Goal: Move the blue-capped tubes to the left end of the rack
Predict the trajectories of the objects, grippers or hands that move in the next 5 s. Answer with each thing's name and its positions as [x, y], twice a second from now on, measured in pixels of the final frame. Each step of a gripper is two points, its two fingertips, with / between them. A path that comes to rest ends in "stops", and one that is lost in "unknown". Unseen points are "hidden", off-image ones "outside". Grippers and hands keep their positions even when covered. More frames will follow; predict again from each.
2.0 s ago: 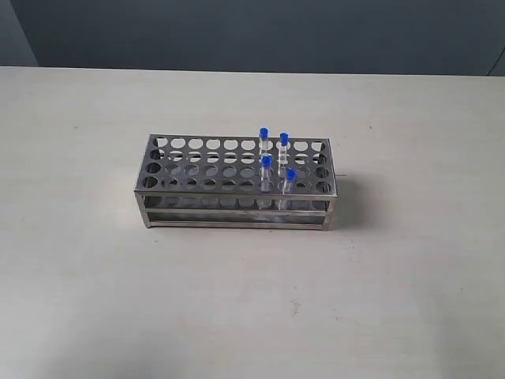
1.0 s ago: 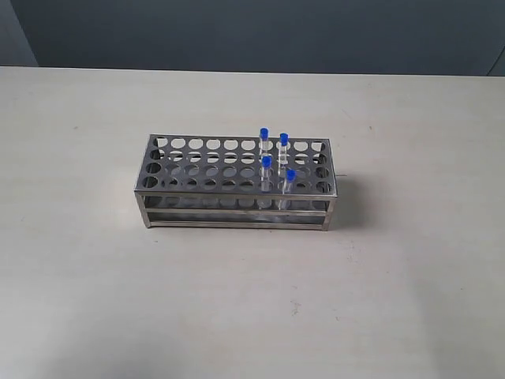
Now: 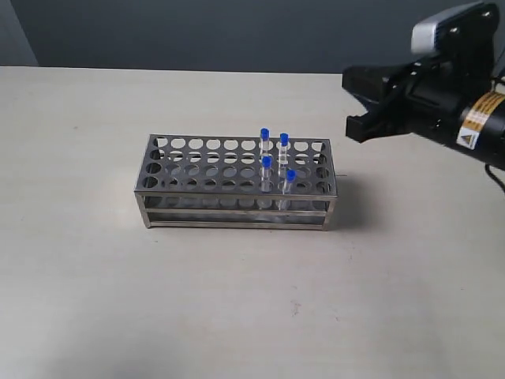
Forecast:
blue-capped clear tube: [282, 163] [282, 163] [282, 163] [283, 163] [284, 163] [284, 155] [259, 120] [200, 77] [158, 98] [160, 131] [161, 146]
robot's right gripper: [349, 71]/[349, 71] [290, 139]/[312, 120] [282, 134]/[303, 117] [279, 152]/[298, 136] [262, 152]/[272, 143] [267, 147]/[272, 143] [266, 100]/[272, 94] [164, 55]/[170, 48] [134, 78]/[140, 72] [140, 116]/[147, 110] [151, 49]/[173, 33]

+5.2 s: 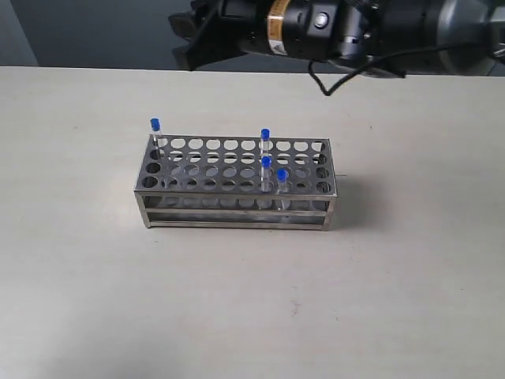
blue-capped clear tube: [264, 157] [264, 157] [264, 157] [266, 156] [255, 129] [206, 99] [157, 117] [153, 129] [159, 160] [160, 171] [159, 172]
robot's right gripper: [173, 24]/[195, 8] [259, 91]/[277, 78] [248, 132]/[263, 120] [251, 146]/[265, 135] [260, 130]/[267, 125] [190, 71]/[198, 62] [133, 104]/[140, 95] [140, 113]/[148, 105] [148, 146]/[155, 139] [129, 107]/[148, 89] [263, 105]/[282, 88]

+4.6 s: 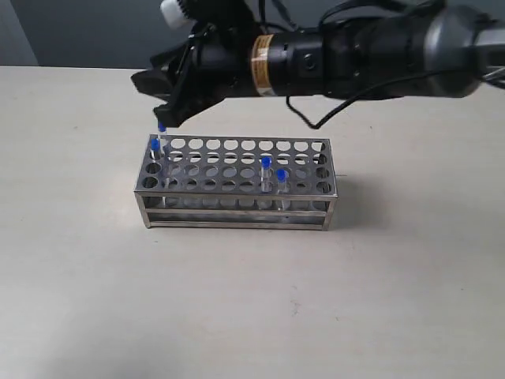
blue-capped clear tube: [283, 197] [283, 197] [283, 197] [282, 195] [281, 191] [286, 130] [217, 95] [160, 129] [158, 166] [159, 181] [159, 182]
robot's right gripper: [133, 84]/[152, 65] [272, 138]/[291, 121] [278, 170]/[296, 155] [272, 182]/[290, 168] [274, 169]/[282, 164] [281, 127]/[289, 121] [237, 26]/[246, 19] [133, 114]/[140, 106] [143, 147]/[150, 139] [141, 95]/[159, 80] [263, 152]/[279, 138]

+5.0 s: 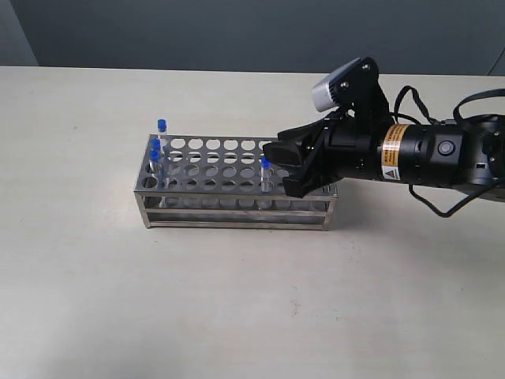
blue-capped clear tube: [265, 186] [265, 186] [262, 185] [263, 183] [264, 181] [260, 182] [262, 169] [234, 149] [163, 118] [148, 159] [153, 181]
robot's right gripper: [263, 152]/[279, 138] [255, 174]/[276, 155] [256, 171]/[265, 164] [248, 171]/[268, 155] [248, 157]/[263, 144] [244, 168]/[259, 155] [249, 163]/[255, 158] [242, 98]/[250, 91] [145, 94]/[153, 86] [128, 139]/[135, 131] [132, 162]/[144, 149]

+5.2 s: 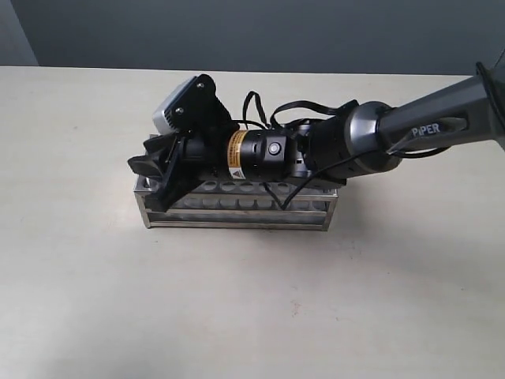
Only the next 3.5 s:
robot's right gripper: [130, 165]/[147, 146] [215, 23]/[215, 23] [493, 87]/[494, 86] outside outside outside outside outside

